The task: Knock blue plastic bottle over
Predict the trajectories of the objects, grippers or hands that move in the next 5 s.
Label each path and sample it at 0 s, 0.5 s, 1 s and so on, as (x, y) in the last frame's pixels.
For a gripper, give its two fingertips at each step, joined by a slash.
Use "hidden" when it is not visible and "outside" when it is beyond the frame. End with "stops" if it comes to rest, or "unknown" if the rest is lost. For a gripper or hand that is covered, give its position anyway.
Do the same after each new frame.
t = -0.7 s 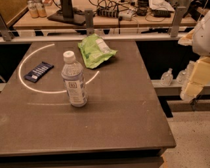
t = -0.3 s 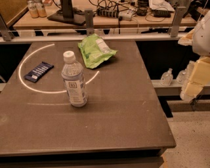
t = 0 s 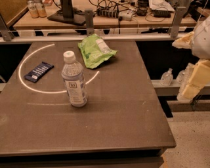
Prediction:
clear plastic water bottle with blue-white label: (74, 81) (74, 81) (74, 81) (74, 81) (74, 81) (74, 81) (74, 81) (72, 79) (71, 72) (71, 64) (68, 61)
robot gripper with tan fingers: (173, 44)/(181, 99) (160, 48)/(169, 107) (152, 47)/(162, 109) (144, 47)/(152, 108) (126, 51)/(126, 105) (106, 56)/(101, 104) (91, 59)/(85, 104) (76, 65)/(69, 94) (70, 62)/(65, 84) (69, 57)/(67, 75) (68, 52)/(71, 73)

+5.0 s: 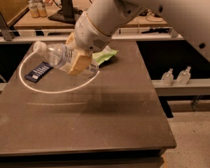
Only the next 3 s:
clear plastic water bottle with blue-white label: (68, 61) (80, 69) (91, 77) (94, 83) (96, 85) stops
robot gripper with tan fingers: (68, 52)/(71, 73) (77, 62)/(82, 80) (86, 72)/(94, 88) (89, 77)/(97, 94) (89, 74)/(101, 97) (91, 65)/(105, 96) (98, 48)/(109, 89)

